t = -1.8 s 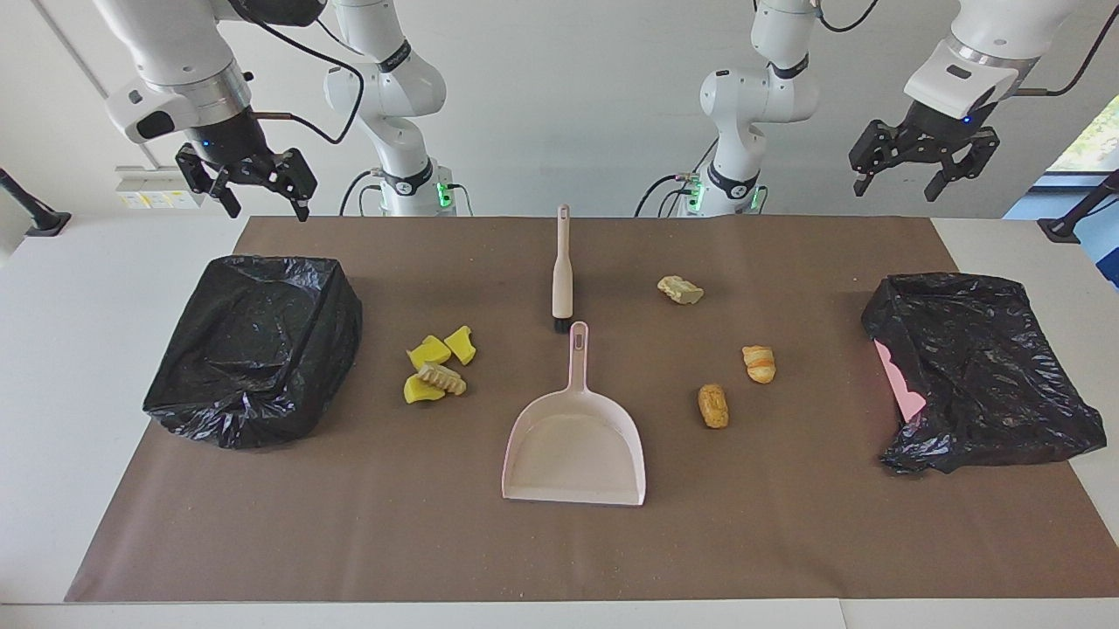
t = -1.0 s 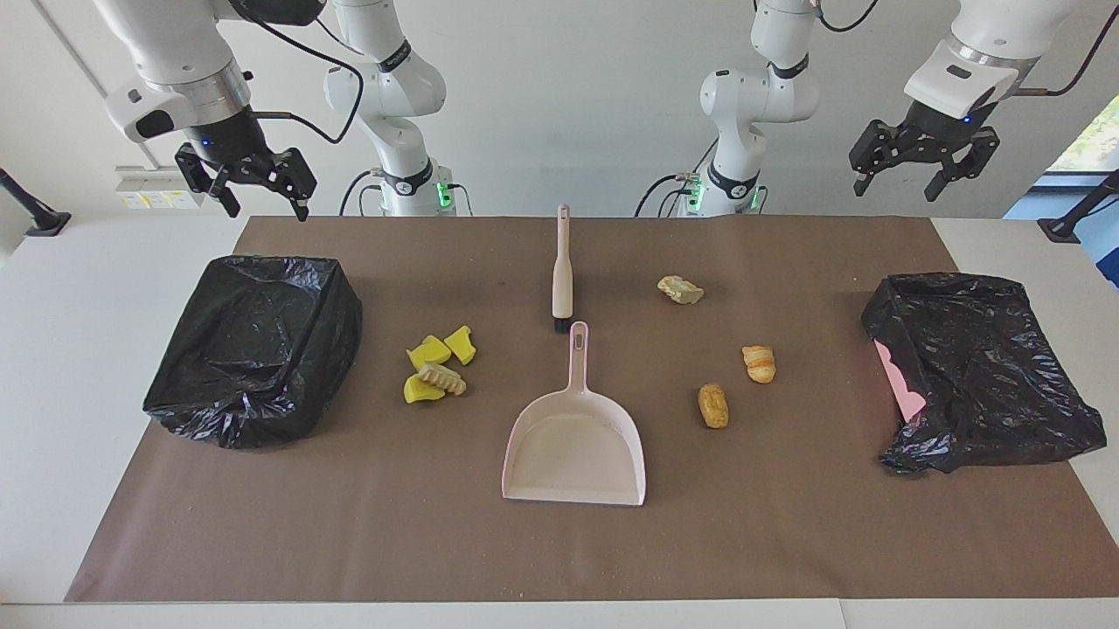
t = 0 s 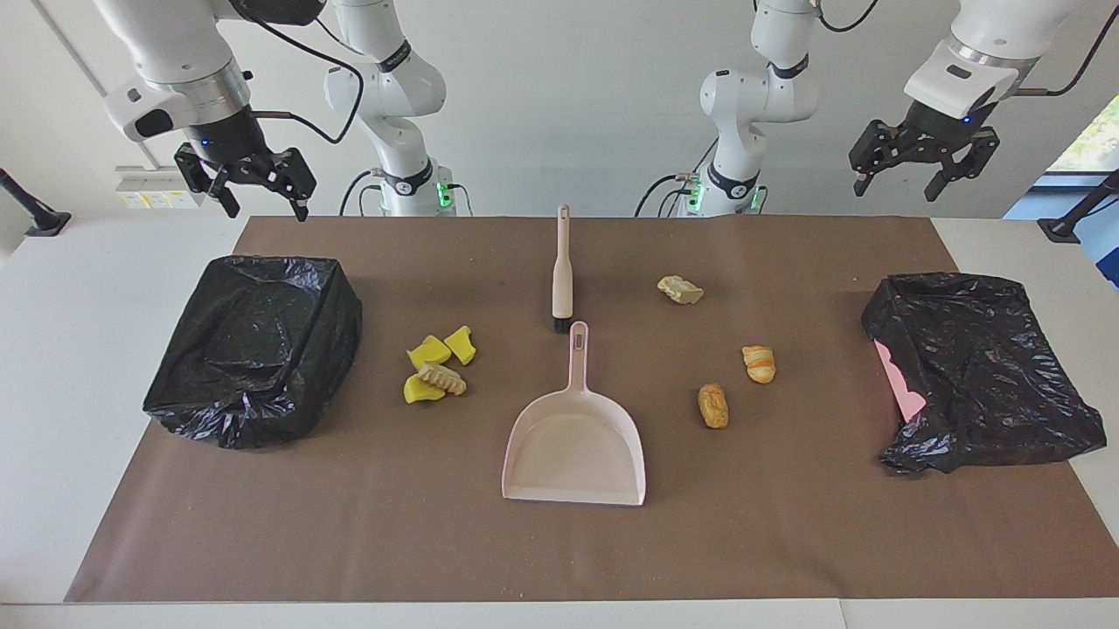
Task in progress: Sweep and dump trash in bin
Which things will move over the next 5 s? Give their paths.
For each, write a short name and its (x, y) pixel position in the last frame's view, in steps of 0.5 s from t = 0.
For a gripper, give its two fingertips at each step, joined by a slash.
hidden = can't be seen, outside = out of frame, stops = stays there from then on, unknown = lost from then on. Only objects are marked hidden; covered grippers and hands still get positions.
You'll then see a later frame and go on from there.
robot's left gripper: (863, 192)/(929, 196) (863, 192)/(929, 196) (864, 189)/(930, 192) (865, 180)/(933, 184) (868, 176)/(936, 179) (772, 183)/(833, 193) (630, 211)/(679, 219) (561, 217)/(602, 223) (550, 232)/(589, 237) (555, 234)/(579, 235) (567, 226)/(578, 226)
robot's right gripper: (239, 214)/(302, 217) (239, 214)/(302, 217) (238, 215)/(302, 218) (242, 215)/(306, 218) (254, 235)/(316, 237) (372, 304)/(429, 303) (463, 327)/(514, 329) (529, 340)/(578, 347) (547, 361)/(595, 368) (553, 360)/(593, 366) (566, 355)/(583, 357)

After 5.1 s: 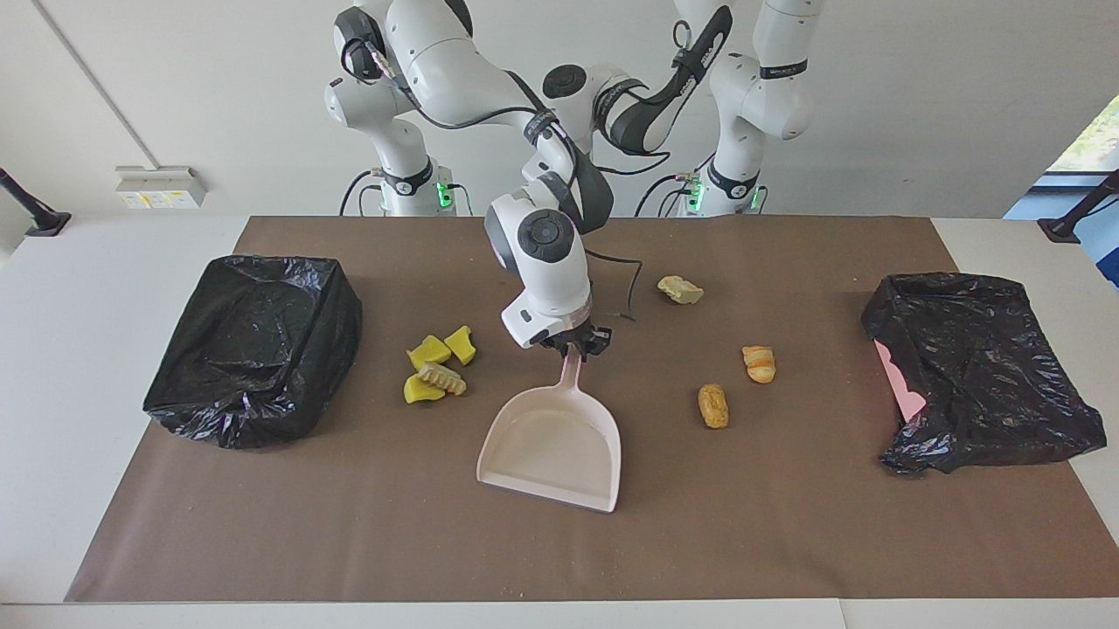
pink dustpan: (553, 439) (563, 432) (557, 401) (554, 362) (567, 356) (579, 355) (577, 348) (577, 344) stops
beige hand brush with black bristles: hidden (640, 275) (737, 299) (795, 329) (777, 358) (754, 361) (712, 352) (653, 327) (648, 283) (690, 259) (692, 254)
small striped croissant: (759, 363) (759, 363) (759, 363) (758, 364) (751, 366) (727, 365) (685, 358) (617, 344) (570, 331) stops
golden oval bread roll: (713, 405) (713, 405) (713, 405) (713, 405) (713, 405) (707, 404) (680, 399) (635, 392) (605, 384) stops
robot's left gripper: (573, 221)/(584, 221) (627, 221)/(639, 220) (714, 242)/(727, 239) (765, 273)/(777, 269) (750, 306)/(762, 304) (721, 302)/(733, 303) (673, 289)/(685, 292) (618, 262)/(629, 266) (653, 213)/(665, 215) (673, 198)/(684, 193) (651, 217)/(659, 210)
robot's right gripper: (563, 354)/(580, 357) (550, 360)/(568, 358) (495, 327)/(511, 317) (475, 323)/(483, 308) (496, 328)/(502, 313) (507, 328)/(513, 314) (506, 318)/(511, 304) stops

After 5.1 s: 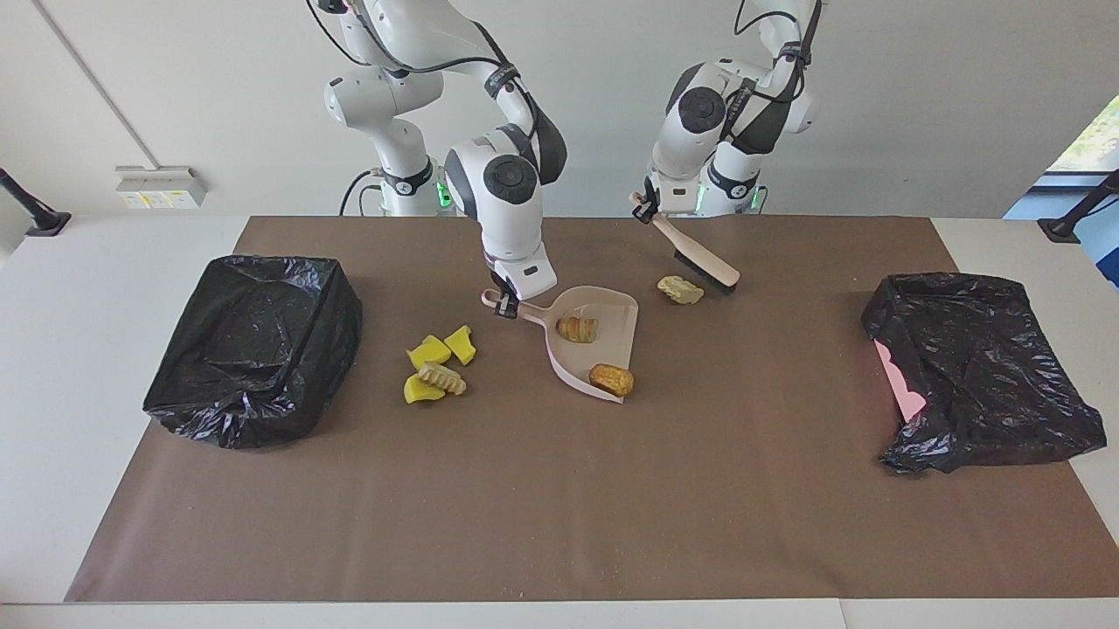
pink dustpan: (584, 339) (584, 339) (584, 339) (584, 339) (584, 339) (584, 340) (584, 340) (584, 339) (582, 340) (569, 345) (551, 349)
beige hand brush with black bristles: (692, 253) (666, 288) (627, 302) (601, 292) (627, 275) (649, 269) (651, 277) (626, 280) (629, 279) (637, 275) (653, 269)
small striped croissant: (575, 328) (575, 328) (575, 328) (570, 328) (572, 327) (573, 327) (571, 326) (570, 325) (567, 324) (557, 327) (537, 330)
golden oval bread roll: (612, 379) (612, 379) (612, 379) (612, 379) (612, 379) (611, 380) (610, 380) (611, 379) (610, 380) (599, 388) (579, 394)
pale lumpy pastry piece: (680, 290) (663, 314) (622, 330) (589, 325) (612, 321) (625, 321) (615, 322) (601, 319) (601, 335) (597, 347) (577, 351)
robot's left gripper: (645, 221)/(652, 213) (617, 260)/(623, 253) (599, 255)/(609, 253) (587, 242)/(598, 243) (627, 209)/(639, 209) (643, 208)/(655, 207) (630, 232)/(642, 232) (601, 227)/(613, 229) (618, 221)/(630, 222) (636, 220)/(648, 219) (623, 215)/(635, 213)
robot's right gripper: (512, 316)/(517, 302) (512, 316)/(517, 302) (512, 316)/(517, 302) (512, 316)/(517, 302) (512, 316)/(517, 302) (512, 315)/(517, 301) (511, 315)/(516, 301) (511, 316)/(516, 302) (510, 316)/(515, 302) (488, 316)/(494, 301) (484, 315)/(490, 301)

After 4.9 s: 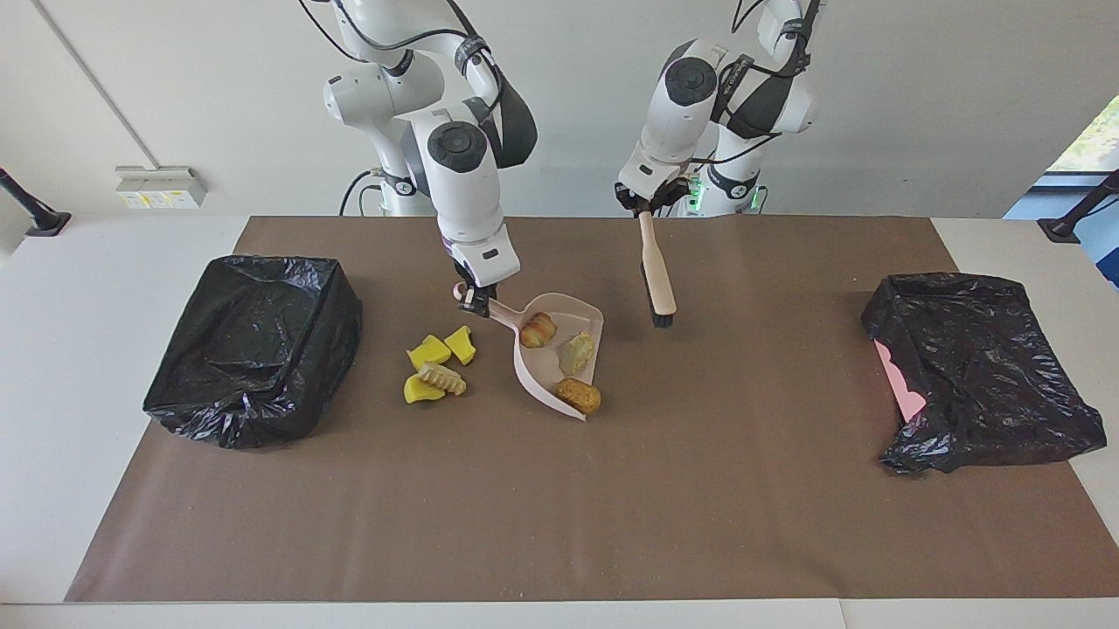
pink dustpan: (551, 349) (554, 346) (553, 349) (553, 351) (553, 351) (553, 351) (553, 351) (553, 351) (553, 351) (549, 339) (475, 326)
beige hand brush with black bristles: (656, 269) (642, 267) (623, 252) (606, 239) (595, 230) (588, 234) stops
small striped croissant: (537, 330) (540, 328) (539, 333) (539, 335) (539, 335) (539, 335) (539, 335) (539, 335) (539, 335) (535, 326) (466, 313)
golden oval bread roll: (579, 395) (581, 390) (579, 382) (579, 377) (579, 377) (579, 377) (579, 377) (579, 377) (579, 377) (579, 368) (504, 358)
pale lumpy pastry piece: (577, 353) (579, 344) (577, 341) (575, 339) (575, 339) (575, 339) (575, 339) (575, 339) (575, 339) (574, 331) (507, 319)
robot's left gripper: (626, 212)/(638, 211) (623, 219)/(635, 217) (609, 206)/(620, 205) (580, 196)/(590, 195) (573, 190)/(584, 189) (570, 198)/(580, 197) (575, 203)/(591, 202) (563, 209)/(603, 207) (640, 244)/(688, 245) (735, 255)/(794, 259) (848, 204)/(917, 211)
robot's right gripper: (484, 314)/(490, 300) (482, 319)/(490, 297) (479, 329)/(494, 289) (443, 349)/(465, 308) (460, 336)/(486, 297) (466, 336)/(489, 295) (478, 337)/(493, 296) (476, 340)/(487, 301) (480, 333)/(486, 312) (479, 325)/(482, 310) (407, 305)/(413, 290)

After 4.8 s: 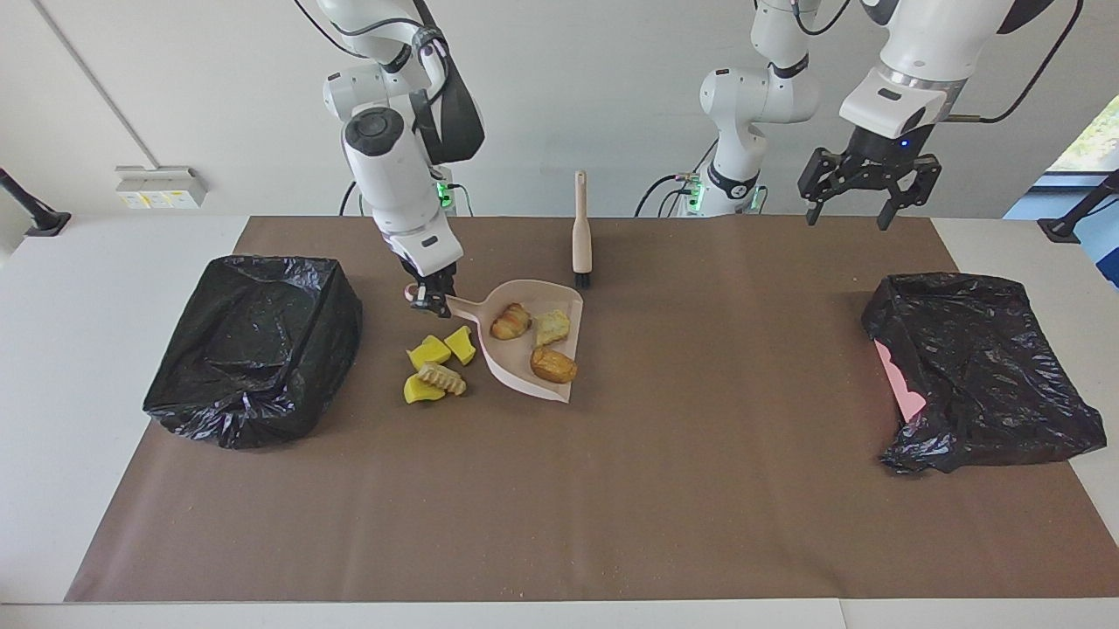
pink dustpan: (521, 334) (374, 308) (272, 301) (205, 301) (185, 302) (173, 301) (195, 270) (306, 294) (444, 361) (535, 405) (596, 429)
small striped croissant: (510, 321) (369, 296) (268, 283) (198, 285) (201, 288) (246, 298) (258, 307) stops
golden oval bread roll: (553, 365) (399, 341) (289, 334) (231, 334) (259, 339) (284, 333) stops
pale lumpy pastry piece: (551, 327) (411, 303) (308, 295) (245, 295) (236, 299) (281, 307) (291, 307) stops
robot's left gripper: (821, 218)/(888, 222) (866, 188)/(936, 195) stops
robot's right gripper: (441, 314)/(446, 300) (295, 283)/(306, 268) (162, 261)/(177, 246) (90, 262)/(103, 247) (94, 287)/(100, 270) (79, 281)/(82, 264) (59, 204)/(69, 189) (220, 218)/(238, 208) (385, 287)/(403, 279) (520, 322)/(538, 320) (584, 349)/(602, 348)

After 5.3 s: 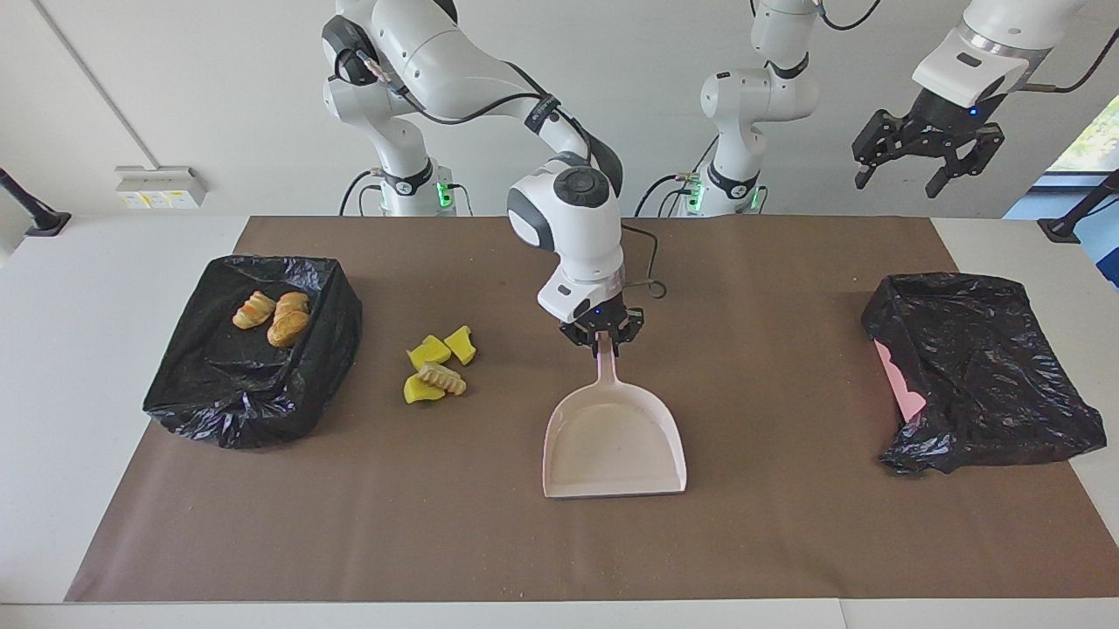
pink dustpan: (612, 433) (610, 433) (610, 433) (610, 433) (610, 433) (610, 433) (610, 433) (607, 435) (610, 419) (614, 386) (596, 348)
beige hand brush with black bristles: hidden hidden (582, 236) (582, 236) (582, 236) (582, 236) (582, 236) (582, 236) (554, 239) (463, 255) (391, 305)
robot's left gripper: (863, 185)/(930, 192) (862, 184)/(928, 191) (861, 186)/(927, 193) (784, 252)/(847, 262) (650, 320)/(706, 327) (584, 352)/(633, 356) (587, 360)/(633, 363) (595, 366)/(619, 368) (613, 361)/(629, 363) (657, 322)/(670, 331) (647, 301)/(655, 313)
robot's right gripper: (597, 355)/(615, 354) (582, 358)/(617, 357) (558, 294)/(610, 294) (561, 217)/(607, 216) (563, 207)/(604, 205) (565, 206)/(604, 205) (562, 205)/(594, 204) (575, 208)/(585, 207) (558, 207)/(569, 206) (474, 208)/(486, 207) (367, 259)/(382, 260)

